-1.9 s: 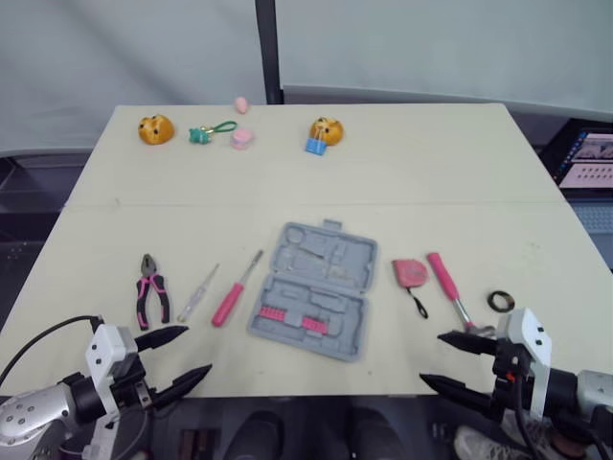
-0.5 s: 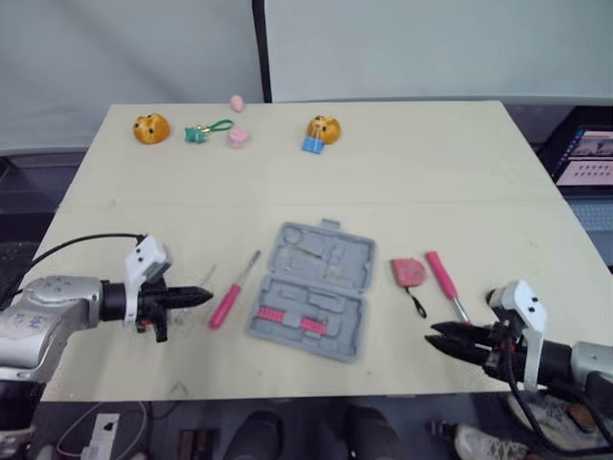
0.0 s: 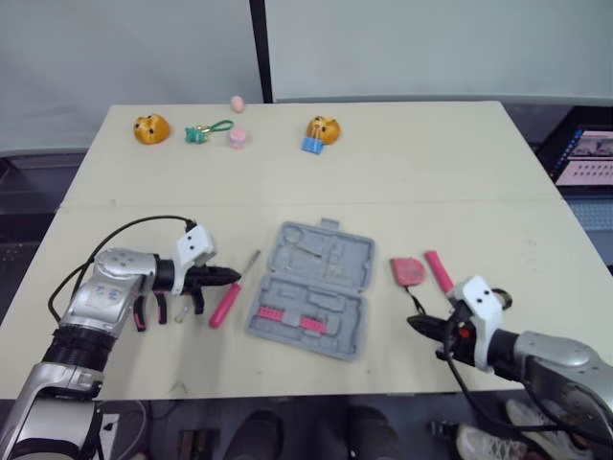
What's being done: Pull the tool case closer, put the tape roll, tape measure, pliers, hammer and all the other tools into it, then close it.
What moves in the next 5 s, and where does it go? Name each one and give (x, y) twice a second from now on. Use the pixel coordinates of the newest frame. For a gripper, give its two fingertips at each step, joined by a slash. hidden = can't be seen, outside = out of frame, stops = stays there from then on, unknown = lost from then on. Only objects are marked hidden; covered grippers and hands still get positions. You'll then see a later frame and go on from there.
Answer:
grey tool case: (313, 290) (313, 290) (313, 290) (314, 290) (315, 296) (314, 317) (310, 330) (309, 342) (312, 347) stops
left gripper: (240, 275)/(240, 278) (249, 267)/(249, 270) (264, 270)/(264, 272) (274, 272)/(274, 274) (274, 282)/(274, 284) (268, 306)/(268, 309) (263, 318)/(263, 320) (260, 333)/(260, 336) (261, 336)/(261, 339) (253, 330)/(253, 333) (218, 317)/(219, 324)
right gripper: (407, 318)/(407, 321) (388, 303)/(388, 306) (377, 298)/(377, 301) (366, 293)/(366, 296) (361, 295)/(361, 297) (360, 310)/(360, 313) (357, 323)/(357, 326) (356, 333)/(356, 335) (358, 335)/(358, 337) (366, 333)/(366, 336) (399, 337)/(398, 342)

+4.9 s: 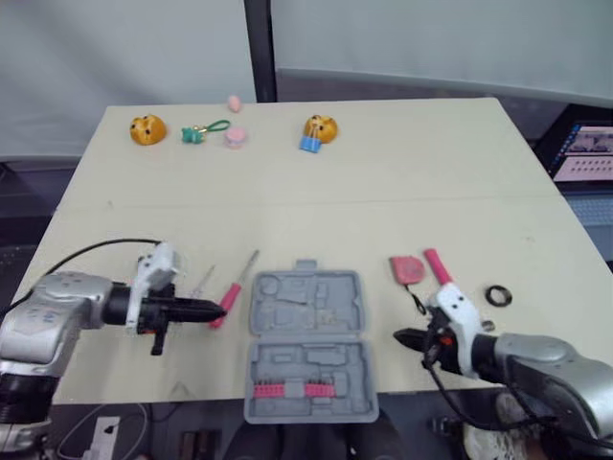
left gripper: (226, 310)/(226, 314) (184, 345)/(190, 362) (156, 365)/(168, 397) (157, 361)/(173, 408) (171, 355)/(186, 405) (203, 335)/(215, 390) (232, 317)/(241, 377) (235, 320)/(247, 380) (239, 323)/(253, 383) stops
right gripper: (394, 333)/(394, 336) (419, 353)/(415, 365) (436, 363)/(426, 391) (441, 360)/(425, 404) (442, 357)/(426, 401) (484, 327)/(464, 367) (527, 297)/(506, 332) (513, 296)/(497, 329) (499, 295)/(488, 326) (500, 296)/(492, 315) (499, 297)/(495, 306)

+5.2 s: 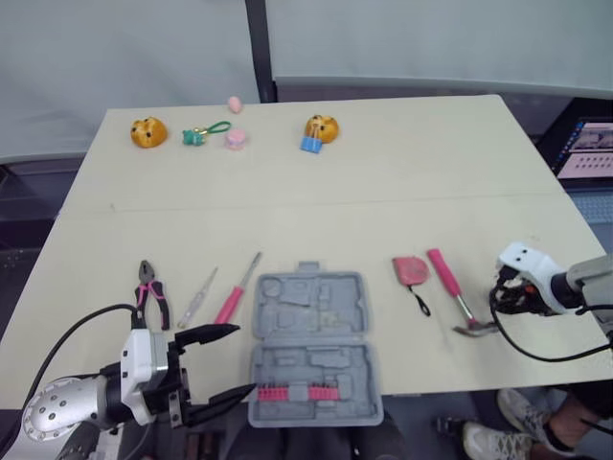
black tape roll: (500, 299) (500, 299) (500, 299) (436, 277) (358, 274) (304, 277) (274, 283) (262, 287) stops
pink tape measure: (410, 271) (410, 271) (410, 271) (410, 271) (410, 271) hidden (397, 265) stops
left gripper: (240, 328)/(257, 384) (239, 328)/(257, 384) (237, 320)/(254, 376) (205, 309)/(225, 360) (183, 312)/(203, 361) (173, 316)/(194, 362) (164, 317)/(186, 358) (158, 317)/(182, 356) stops
right gripper: (495, 296)/(492, 306) (493, 297)/(492, 306) (494, 298)/(493, 306) (429, 281)/(428, 288) (352, 279)/(350, 286) (298, 281)/(296, 287) (268, 283)/(266, 290) (255, 286)/(254, 292) (251, 283)/(249, 292) (248, 276)/(242, 291) (246, 275)/(240, 290)

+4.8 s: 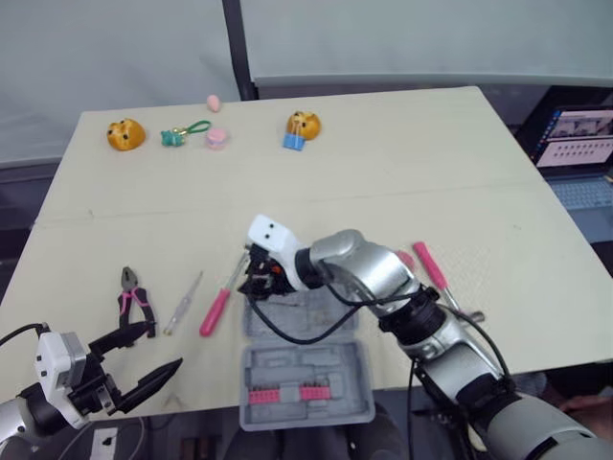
black tape roll: (259, 287) (259, 287) (259, 288) (259, 289) (257, 290) (256, 292) (259, 292) (262, 292) (268, 290) stops
pink tape measure: (397, 265) (397, 265) (397, 265) (397, 265) (397, 265) (397, 265) (400, 266) (402, 267) (411, 271) stops
left gripper: (156, 322)/(183, 359) (157, 319)/(184, 356) (158, 317)/(184, 355) (159, 317)/(185, 355) (162, 316)/(188, 355) (167, 318)/(193, 356) (169, 312)/(191, 351) (171, 305)/(190, 347) (170, 327)/(190, 367) (163, 341)/(183, 381) (165, 342)/(185, 384)
right gripper: (245, 272)/(238, 290) (248, 279)/(244, 290) (249, 284)/(248, 290) (249, 286)/(249, 290) (246, 288)/(246, 293) (245, 290)/(245, 295) (301, 293)/(299, 300) (357, 296)/(353, 306) (420, 338)/(416, 350) (446, 352)/(427, 388) (446, 350)/(427, 388)

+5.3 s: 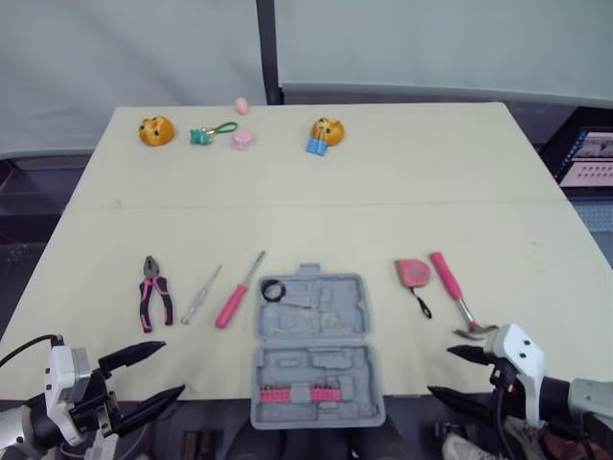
pink tape measure: (411, 271) (411, 271) (411, 271) (411, 271) (411, 271) (410, 271) (409, 271) (407, 270) (405, 293) (403, 315) (399, 332)
left gripper: (166, 343)/(186, 385) (191, 325)/(208, 371) (211, 311)/(226, 359) (220, 304)/(236, 352) (225, 302)/(241, 350) (224, 303)/(240, 350) (223, 303)/(240, 350) (222, 304)/(240, 350) (226, 306)/(243, 353) (229, 309)/(245, 356) (230, 312)/(244, 360)
right gripper: (446, 349)/(427, 387) (446, 346)/(424, 382) (445, 336)/(420, 368) (436, 312)/(405, 333) (419, 292)/(391, 302) (413, 289)/(394, 298) (412, 290)/(400, 296) (411, 291)/(406, 293) (409, 315)/(404, 317) (406, 339)/(402, 341) (398, 356)/(394, 358)

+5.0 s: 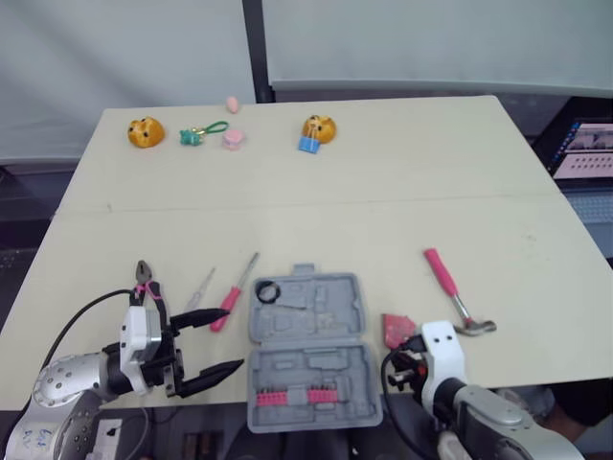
right gripper: (398, 356)/(394, 358) (398, 358)/(394, 360) (399, 363)/(395, 365) (399, 363)/(390, 369) (430, 369)/(403, 394) (436, 332)/(432, 379) (420, 321)/(428, 368) (399, 315)/(416, 359) (395, 316)/(411, 358) stops

